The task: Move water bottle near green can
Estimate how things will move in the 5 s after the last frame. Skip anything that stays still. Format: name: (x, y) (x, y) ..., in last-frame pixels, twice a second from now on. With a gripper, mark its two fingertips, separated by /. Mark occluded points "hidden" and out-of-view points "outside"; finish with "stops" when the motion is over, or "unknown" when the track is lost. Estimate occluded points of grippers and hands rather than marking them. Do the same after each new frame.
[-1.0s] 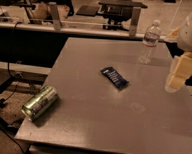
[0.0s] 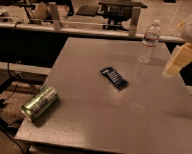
clear plastic water bottle: (150, 43) (150, 43) (150, 43) (150, 43) (150, 43) (150, 43) (150, 43) (146, 43) (141, 43) (132, 47) (120, 53)
robot gripper: (167, 75)/(173, 29) (165, 64)/(180, 26) (161, 55)/(181, 24) (156, 53)/(173, 25) (151, 50)/(166, 26) (147, 48)/(158, 29) (145, 43)/(149, 36) (143, 43)/(146, 36) (138, 44)/(141, 36) (130, 49)/(133, 41) (119, 55)/(122, 46)

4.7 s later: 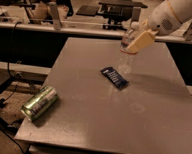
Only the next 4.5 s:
clear plastic water bottle: (129, 49) (116, 55) (103, 62) (92, 65) (82, 67) (77, 68) (73, 71) (70, 73) (69, 74) (67, 74)
robot gripper: (127, 51)/(130, 42) (115, 57)/(118, 48) (103, 65)/(105, 55) (93, 69)/(95, 58) (83, 70)/(85, 60) (78, 72)/(80, 62) (74, 74)/(76, 64) (71, 77)/(73, 66) (69, 79)/(72, 68) (70, 84)/(68, 62)

